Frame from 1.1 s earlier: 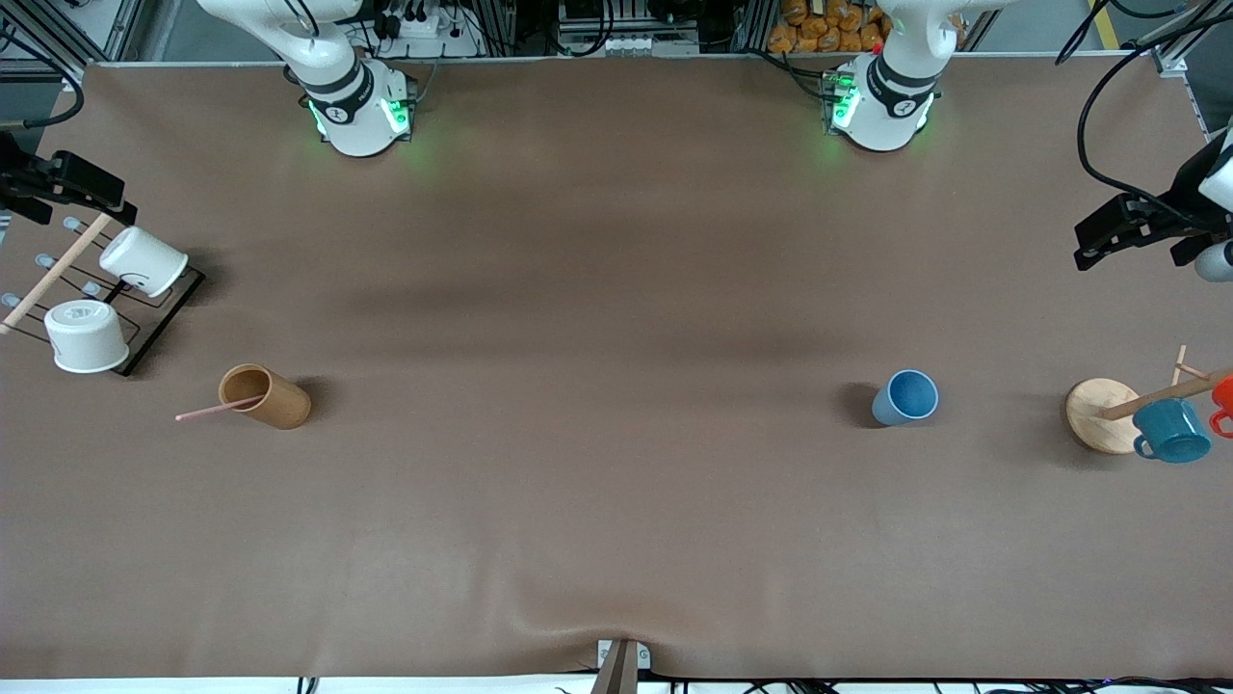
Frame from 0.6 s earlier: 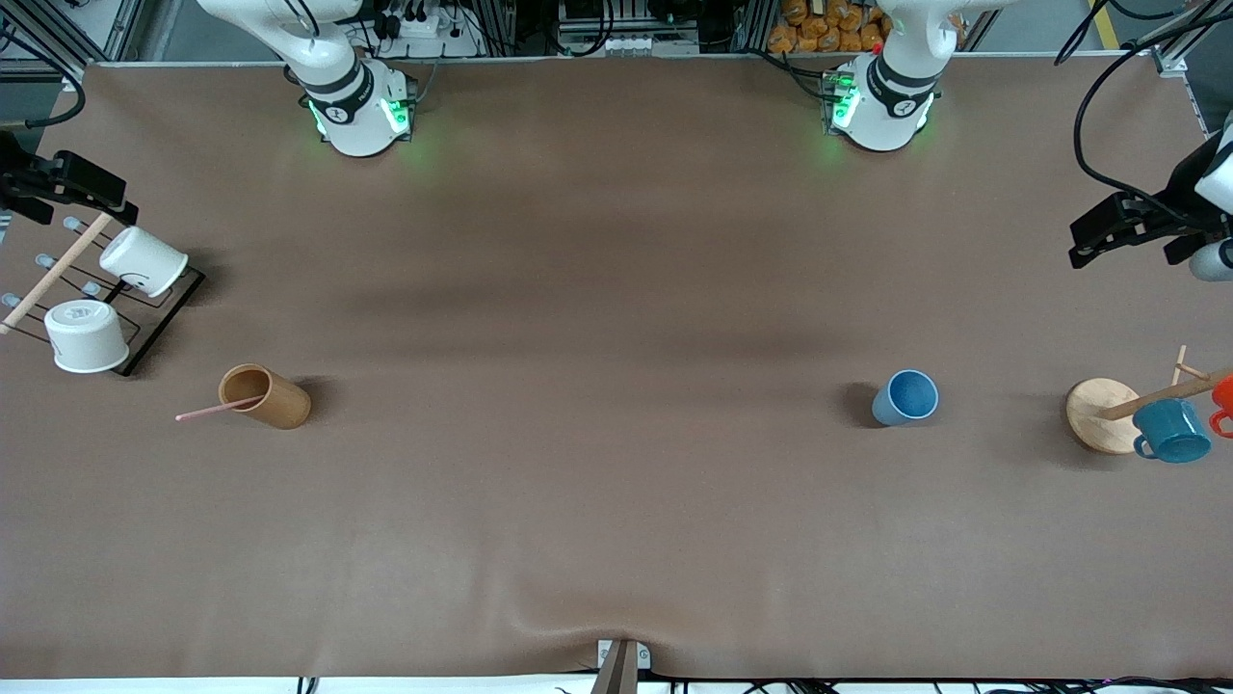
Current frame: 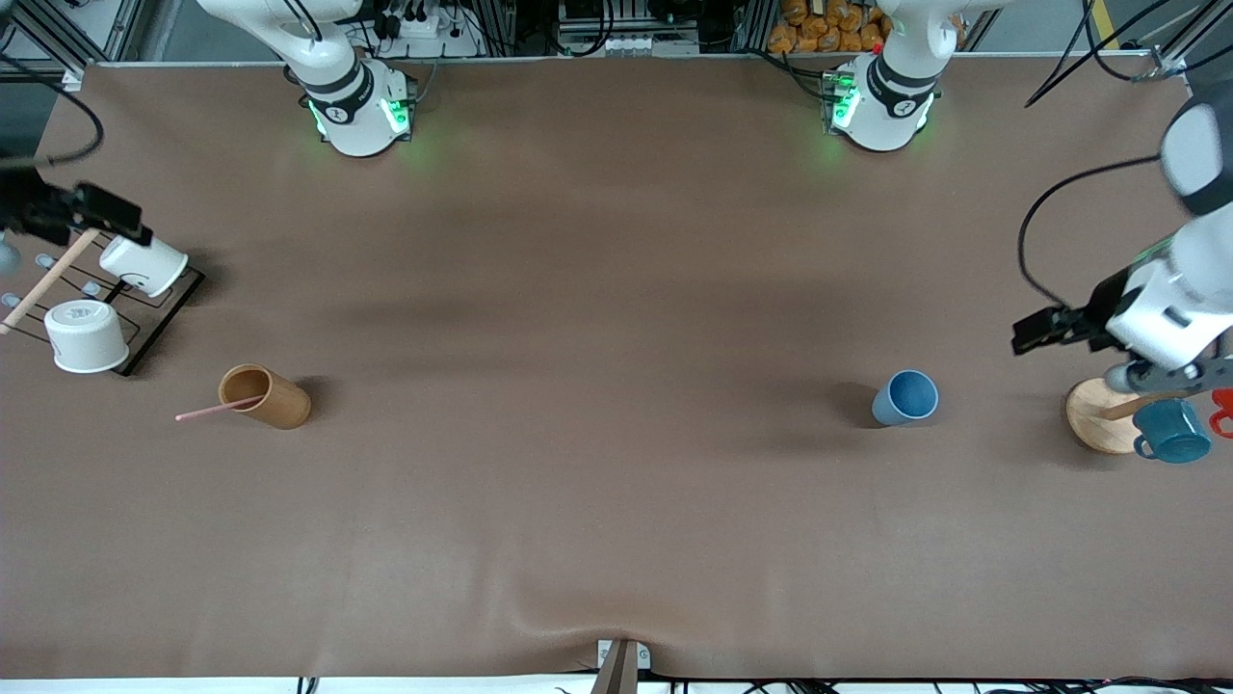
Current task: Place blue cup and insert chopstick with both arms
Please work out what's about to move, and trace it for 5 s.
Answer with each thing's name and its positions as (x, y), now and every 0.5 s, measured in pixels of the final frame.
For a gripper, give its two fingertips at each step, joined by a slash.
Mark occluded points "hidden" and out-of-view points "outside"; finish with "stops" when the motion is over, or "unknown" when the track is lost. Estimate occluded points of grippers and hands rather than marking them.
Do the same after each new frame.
blue cup: (906, 397) (906, 397) (904, 397) (890, 396) (806, 369) (665, 302) (600, 261) (597, 274) stops
pink chopstick: (227, 407) (227, 407) (227, 407) (227, 407) (227, 407) (227, 407) (227, 407) (222, 407) (201, 399) hidden hidden
robot's left gripper: (1018, 348)/(1088, 345) (950, 398)/(1009, 395) (913, 401)/(956, 400) (919, 400)/(922, 400) (830, 378)/(833, 378) (673, 290)/(675, 291) (615, 254)/(618, 254) (602, 269)/(620, 267) (600, 244)/(657, 229) (795, 307)/(861, 279) (1005, 353)/(1076, 330)
robot's right gripper: (71, 239)/(147, 239) (122, 339)/(189, 341) (117, 391)/(174, 405) (181, 402)/(227, 424) (191, 403)/(236, 426) (205, 411)/(227, 422) (209, 414)/(217, 418) (210, 416)/(215, 418) (162, 410)/(167, 412) (209, 396)/(215, 395) (438, 336)/(444, 333)

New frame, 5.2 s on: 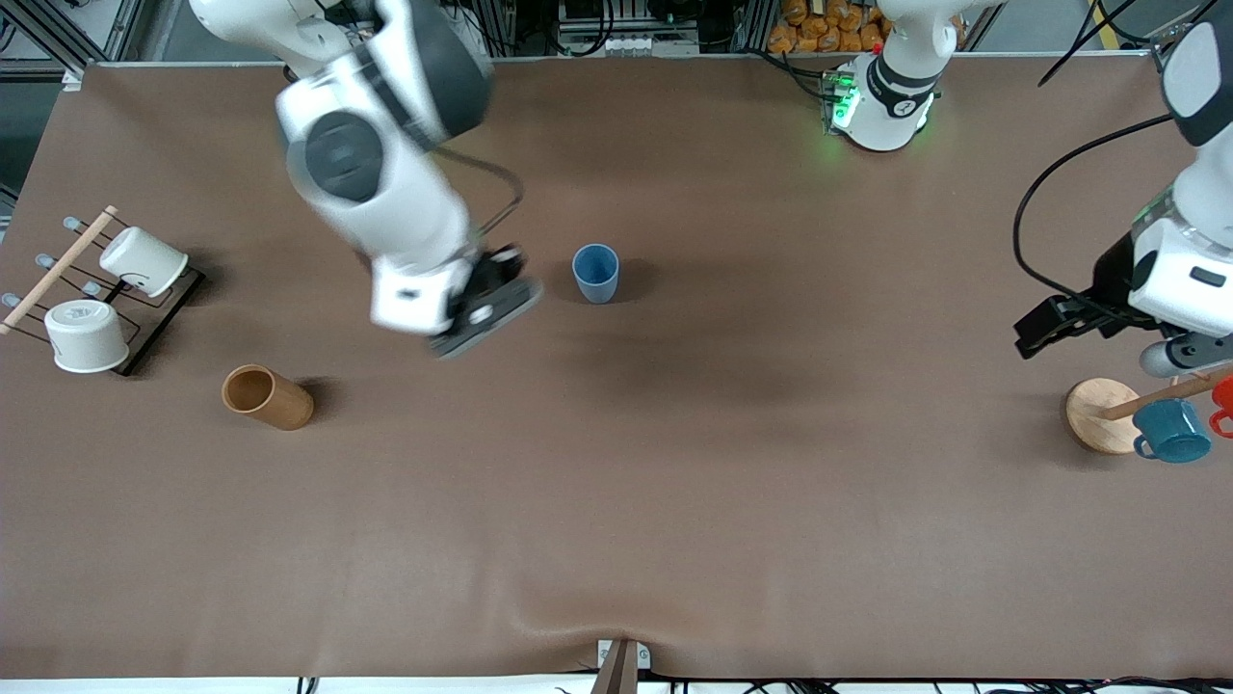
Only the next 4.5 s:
robot's left gripper: (1024, 352)/(1098, 332) (1100, 280)/(1187, 272) (1087, 268)/(1174, 263) (1086, 268)/(1171, 263) (1083, 266)/(1168, 262) (1081, 266)/(1165, 262) (1071, 261)/(1156, 259) stops
robot's right gripper: (493, 308)/(499, 305) (591, 256)/(596, 252) (600, 242)/(605, 239) (593, 253)/(604, 244) (554, 271)/(600, 240) (339, 313)/(408, 298) (171, 299)/(242, 304) (108, 250)/(179, 255) (77, 232)/(156, 234) unknown

